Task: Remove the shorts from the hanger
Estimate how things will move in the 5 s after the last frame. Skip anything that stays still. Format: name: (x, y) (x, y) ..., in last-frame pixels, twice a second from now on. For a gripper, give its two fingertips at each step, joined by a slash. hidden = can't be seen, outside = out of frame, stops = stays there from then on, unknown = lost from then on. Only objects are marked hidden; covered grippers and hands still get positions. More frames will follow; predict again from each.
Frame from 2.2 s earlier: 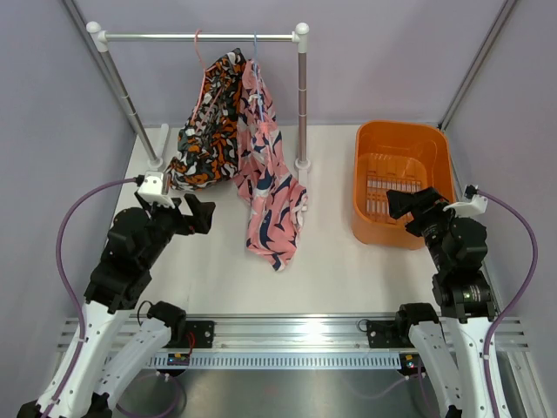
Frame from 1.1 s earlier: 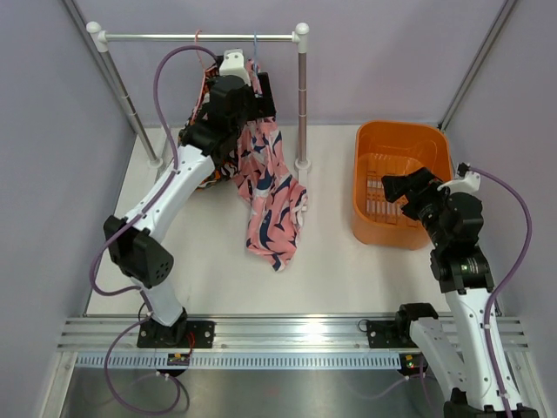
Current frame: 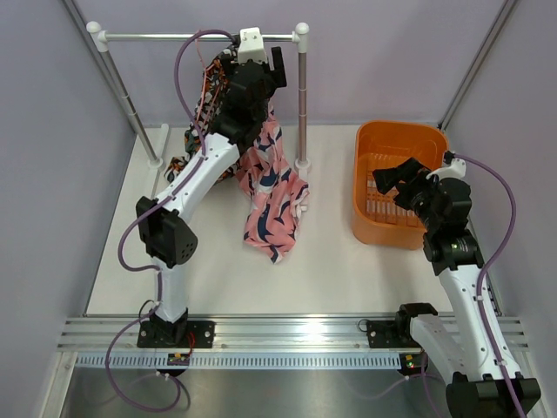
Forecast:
pink shark-print shorts: (269, 172) (265, 175) (254, 181) (229, 187) (235, 177) (233, 176) (234, 174) (237, 170) stops
blue wire hanger: (260, 96) (256, 96) (249, 97) (236, 101) (237, 101) (234, 98) (237, 98) (243, 96) stops
robot's left gripper: (240, 66)/(272, 61) (242, 65)/(254, 62) (238, 63)/(251, 62) (229, 66)/(240, 66) (234, 76)/(234, 76) (226, 85)/(243, 86) (235, 73)/(250, 75) (234, 84)/(245, 86) (230, 80)/(249, 83) (234, 73)/(247, 76) (238, 75)/(247, 77)

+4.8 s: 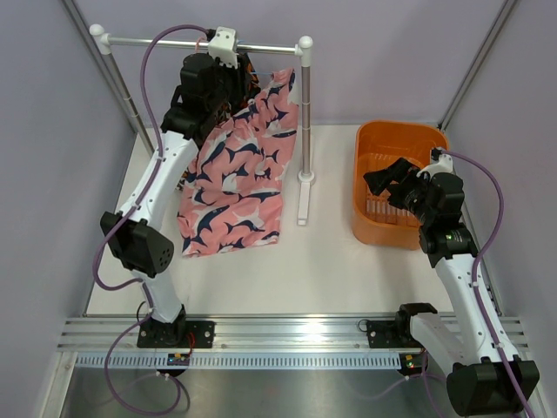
pink shark-print shorts: (238, 171) (244, 169) (241, 176) (234, 195) (237, 183) (229, 201) (221, 223) (218, 236) (221, 239) (226, 244) (229, 245)
blue wire hanger: (244, 96) (241, 97) (237, 96) (227, 120) (221, 105) (215, 129) (210, 159) (209, 177) (219, 182) (238, 185) (246, 186)
pink wire hanger: (208, 93) (208, 93) (207, 96) (205, 106) (203, 104) (206, 104) (210, 104) (210, 100) stops
white and silver clothes rack: (215, 111) (215, 111) (215, 115) (216, 132) (217, 132) (216, 128) (216, 125) (213, 117) stops
robot's left gripper: (237, 74)/(249, 76) (243, 75)/(243, 75) (238, 74)/(238, 74) (229, 99)/(230, 99) (222, 84)/(223, 84) (210, 109)/(211, 109) (206, 139)/(207, 139) (212, 157)/(212, 158) (220, 161)/(221, 161) (247, 167)/(248, 167) (252, 166)/(253, 166)
robot's right gripper: (366, 175)/(388, 185) (366, 174)/(388, 185) (365, 174)/(387, 184) (362, 175)/(383, 184) (334, 188)/(355, 192) (314, 194)/(335, 193) (293, 183)/(316, 184) (283, 155)/(307, 158) (296, 148)/(322, 151) (280, 162)/(307, 163) (277, 171)/(304, 172)

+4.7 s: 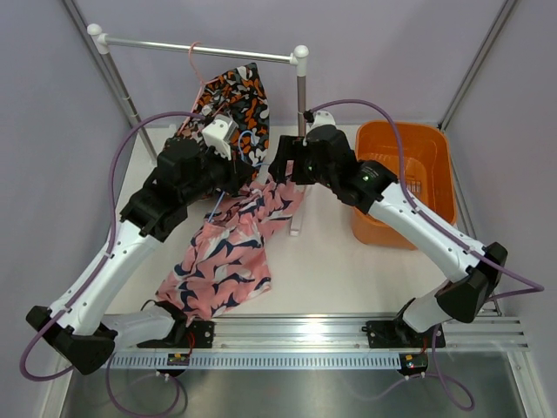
pink shark-print shorts: (228, 246) (229, 245) (230, 244) (231, 243) (236, 242) (240, 240) (242, 239) (248, 236) (302, 182) (385, 150) (402, 188)
blue wire hanger: (245, 186) (246, 185) (246, 184) (246, 184) (247, 187) (248, 191) (250, 179) (252, 139) (241, 110) (228, 123) (230, 135)
robot's left gripper: (253, 168)/(254, 168) (252, 166)/(253, 166) (252, 166)/(252, 167) (251, 166)/(252, 166) (250, 172)/(251, 172) (251, 182)/(251, 183) (244, 174)/(245, 174) (245, 122)/(245, 123) (226, 83)/(227, 83) (214, 101)/(215, 101) (219, 110)/(219, 110)
robot's right gripper: (270, 168)/(298, 168) (281, 169)/(303, 170) (281, 162)/(297, 163) (285, 165)/(287, 165) (302, 153)/(302, 153) (305, 145)/(305, 145) (306, 153)/(306, 153) (292, 157)/(292, 157) (340, 80)/(340, 80) (475, 25)/(475, 25) (526, 36)/(526, 36)

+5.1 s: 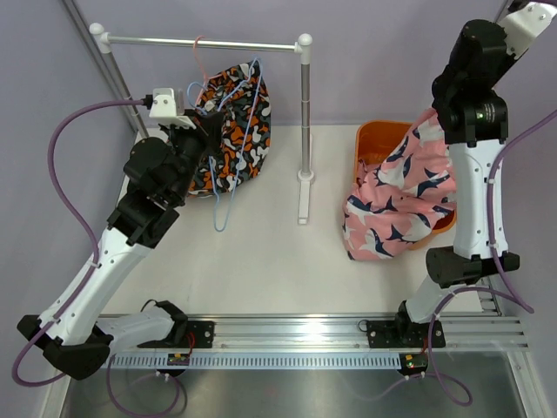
pink shark-print shorts: (405, 188) (390, 205) (391, 206) (391, 205) (391, 205) (391, 204) (391, 201) (389, 194) (395, 187) (398, 188) (398, 190)
blue wire hanger: (231, 137) (233, 144) (236, 146) (234, 147) (233, 150) (234, 156) (236, 159) (236, 160) (239, 157) (243, 156) (249, 132)
robot's left gripper: (220, 113)/(221, 113) (224, 120)/(225, 120) (226, 125)/(227, 125) (221, 125)/(222, 125) (223, 128)/(224, 128) (226, 135)/(227, 135) (227, 137)/(228, 137) (228, 138)/(228, 138) (235, 131)/(236, 131) (246, 131)/(247, 131) (250, 102)/(251, 102)
robot's right gripper: (498, 58)/(498, 58) (391, 158)/(408, 166) (392, 149)/(423, 166) (372, 217)/(401, 229) (358, 242)/(384, 255) (362, 241)/(382, 258) (369, 232)/(370, 233) (350, 212)/(350, 212) (390, 151)/(390, 151) (381, 166)/(384, 168) (373, 156)/(394, 171)

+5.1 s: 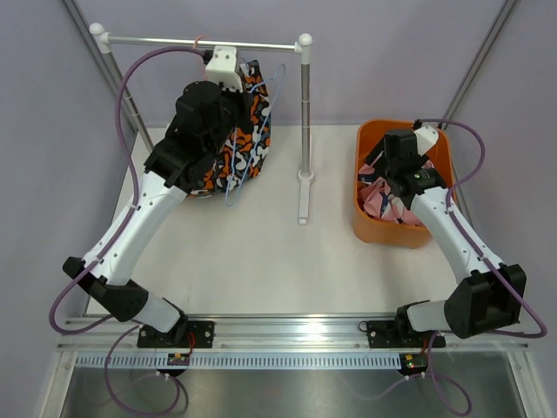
blue wire hanger: (250, 126) (251, 112) (252, 92) (253, 90) (252, 90) (257, 100) (263, 103) (264, 105) (264, 105) (268, 105) (260, 105)
robot's left gripper: (250, 96)/(251, 96) (249, 77)/(250, 77) (252, 61)/(253, 61) (254, 61)/(255, 61) (253, 61)/(254, 62) (262, 70)/(262, 70) (263, 77)/(269, 78) (252, 81)/(262, 82) (225, 89)/(238, 90) (188, 85)/(204, 82) (187, 81)/(204, 78)

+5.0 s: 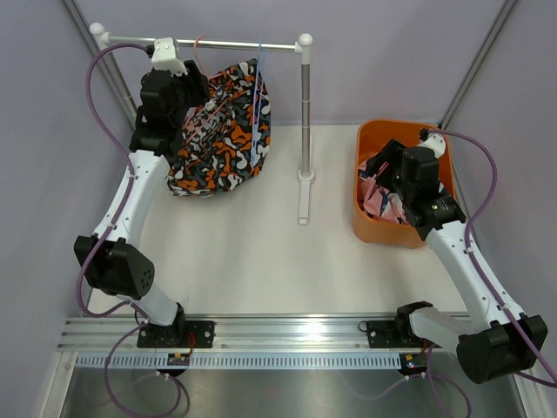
orange and black camouflage shorts: (225, 135) (225, 135) (225, 135) (225, 135) (223, 134) (222, 128) (219, 150) (212, 203) (212, 247) (216, 251) (218, 250)
pink wire hanger: (211, 96) (211, 96) (211, 96) (211, 96) (211, 96) (206, 91) (200, 116) (199, 177) (217, 226) (234, 236) (243, 231)
robot's left gripper: (188, 80)/(204, 78) (198, 83)/(213, 82) (203, 80)/(216, 79) (205, 78)/(218, 77) (213, 77)/(214, 77) (208, 71)/(208, 71) (200, 98)/(201, 98) (200, 151)/(201, 151) (225, 205)/(226, 205) (255, 220)/(255, 220) (262, 212)/(263, 212)
robot's right gripper: (369, 161)/(390, 173) (369, 160)/(390, 172) (369, 159)/(390, 171) (369, 159)/(390, 171) (368, 159)/(390, 171) (368, 159)/(389, 171) (367, 160)/(389, 172) (354, 167)/(376, 176) (309, 202)/(331, 201) (271, 234)/(295, 230) (265, 223)/(286, 220)

